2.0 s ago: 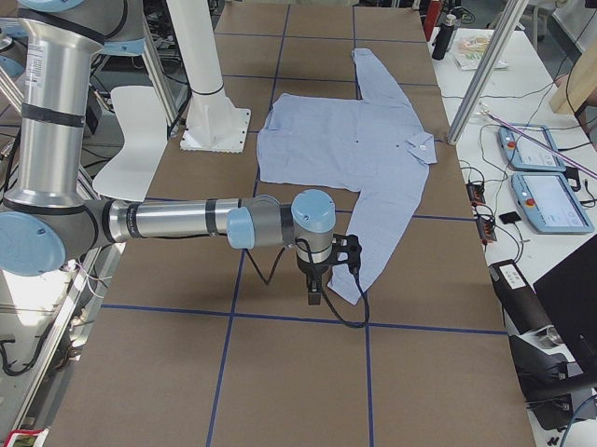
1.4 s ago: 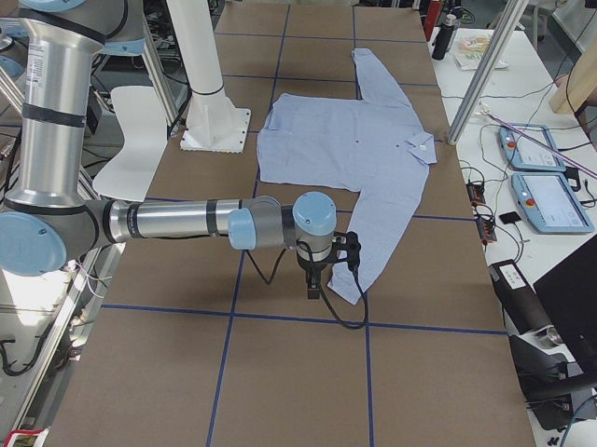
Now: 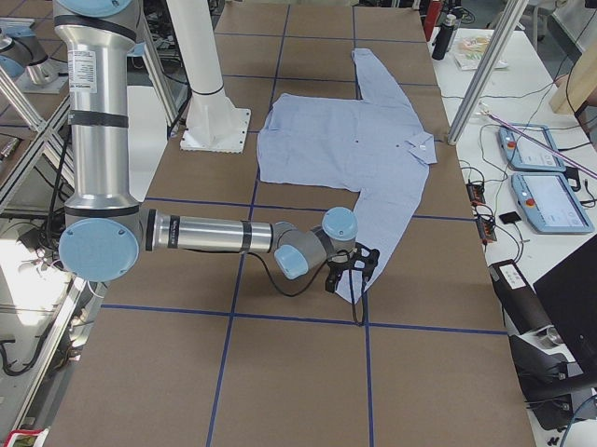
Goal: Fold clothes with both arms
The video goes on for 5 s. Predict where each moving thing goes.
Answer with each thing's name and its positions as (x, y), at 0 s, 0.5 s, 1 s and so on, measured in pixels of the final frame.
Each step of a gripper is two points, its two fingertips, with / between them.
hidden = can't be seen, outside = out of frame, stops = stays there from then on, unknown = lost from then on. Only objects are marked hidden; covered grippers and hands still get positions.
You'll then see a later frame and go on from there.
light blue long-sleeved shirt: (357, 157) (357, 157) (357, 157) (357, 157) (357, 157) (357, 157) (357, 157) (356, 154) (355, 150) (353, 146) (351, 142)
robot's right gripper: (344, 263)/(334, 287) (343, 267)/(334, 292) (343, 270)/(333, 293) (343, 272)/(335, 287) (342, 272)/(333, 288) (340, 275)/(332, 291) (337, 282)/(335, 286) (342, 260)/(342, 260) (366, 202)/(366, 202) (372, 144)/(372, 144) (370, 111)/(370, 111)

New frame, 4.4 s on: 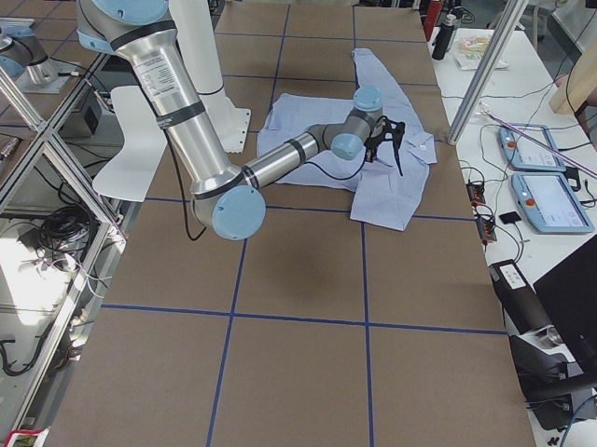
robot's left gripper: outside outside outside outside outside (360, 24)/(356, 31) (356, 42)/(355, 49) (354, 47)/(353, 53) (356, 50)/(355, 53) (365, 49)/(365, 49) (382, 51)/(382, 51)
robot's right gripper: (374, 155)/(373, 156) (370, 117)/(370, 117) (372, 102)/(372, 102) (375, 101)/(375, 101) (377, 90)/(371, 101) (379, 91)/(368, 108) (380, 112)/(368, 130) (381, 119)/(369, 137) (382, 120)/(369, 138) (379, 123)/(366, 142) (378, 147)/(368, 166)

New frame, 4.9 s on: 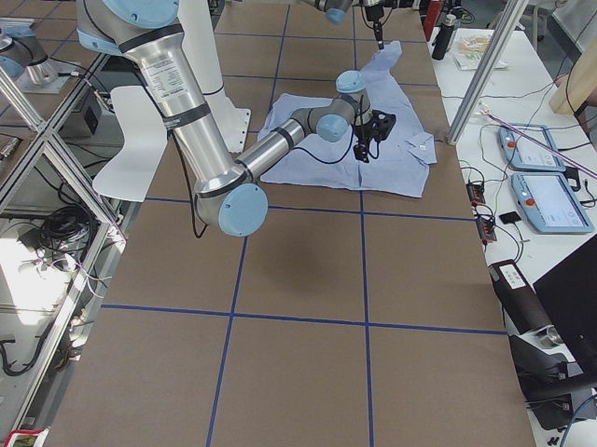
robot's left gripper: (381, 49)/(381, 49) (376, 81)/(376, 81) (376, 108)/(376, 109) (370, 121)/(370, 121) (369, 121)/(370, 125) (351, 87)/(351, 91) (341, 65)/(337, 68) (341, 64)/(337, 67) (340, 64)/(336, 67) stops
robot's right gripper: (378, 143)/(367, 162) (380, 179)/(373, 199) (381, 205)/(375, 227) (380, 210)/(374, 232) (380, 207)/(373, 229) (364, 182)/(352, 203) (325, 153)/(308, 169) (292, 159)/(274, 170) (279, 166)/(262, 175) (275, 170)/(259, 178) (274, 173)/(258, 180)

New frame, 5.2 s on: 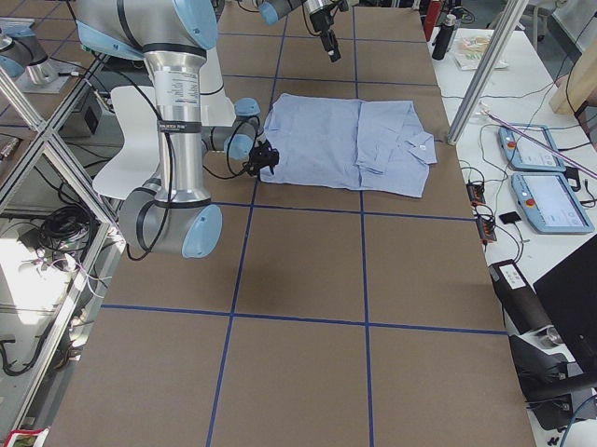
robot's left gripper: (339, 59)/(335, 62) (339, 59)/(335, 62) (339, 59)/(335, 61) (339, 59)/(335, 61) (338, 60)/(335, 62) (338, 59)/(335, 62) (338, 59)/(335, 61) (336, 57)/(333, 60) (314, 65)/(313, 69) (285, 81)/(286, 87) (279, 90)/(281, 97)
robot's right gripper: (272, 174)/(259, 180) (266, 177)/(265, 177) (263, 178)/(263, 178) (261, 177)/(261, 177) (266, 174)/(256, 179) (266, 176)/(256, 181) (262, 179)/(261, 179) (262, 175)/(262, 175) (257, 177)/(257, 177) stops

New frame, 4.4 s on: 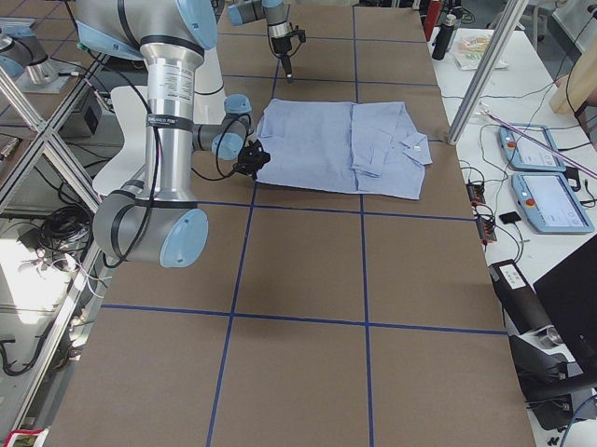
light blue long-sleeved shirt: (340, 148) (340, 148) (340, 148) (340, 148) (340, 148) (340, 148) (340, 148) (340, 147) (338, 145) (338, 142) (352, 142)
robot's left gripper: (290, 78)/(292, 83) (279, 88)/(281, 96) (278, 93)/(280, 99) (277, 97)/(278, 103) (275, 98)/(276, 103) (273, 98)/(274, 104) (272, 100)/(273, 104) (273, 102)/(273, 102) (267, 90)/(267, 90) (269, 76)/(269, 76) (309, 64)/(309, 64)
robot's right gripper: (255, 179)/(255, 179) (254, 180)/(254, 180) (254, 180)/(254, 180) (254, 180)/(254, 180) (255, 180)/(254, 181) (255, 180)/(254, 180) (255, 180)/(254, 180) (255, 180)/(254, 180) (256, 176)/(256, 176) (270, 161)/(270, 161) (305, 146)/(305, 146)

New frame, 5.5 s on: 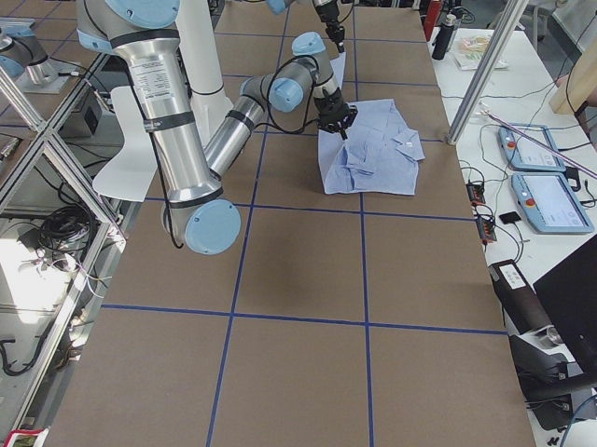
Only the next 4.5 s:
robot's left gripper: (342, 52)/(342, 52) (361, 57)/(361, 57) (382, 76)/(382, 76) (396, 91)/(396, 91) (395, 94)/(395, 94) (396, 86)/(402, 90) (386, 75)/(393, 80) (382, 71)/(387, 75) stops
robot's right gripper: (346, 139)/(346, 139) (378, 146)/(378, 146) (398, 164)/(398, 164) (401, 178)/(400, 178) (399, 178)/(399, 178) (412, 175)/(405, 177) (395, 171)/(379, 177) (356, 166)/(338, 175) (346, 175)/(326, 184) (347, 184)/(332, 191)

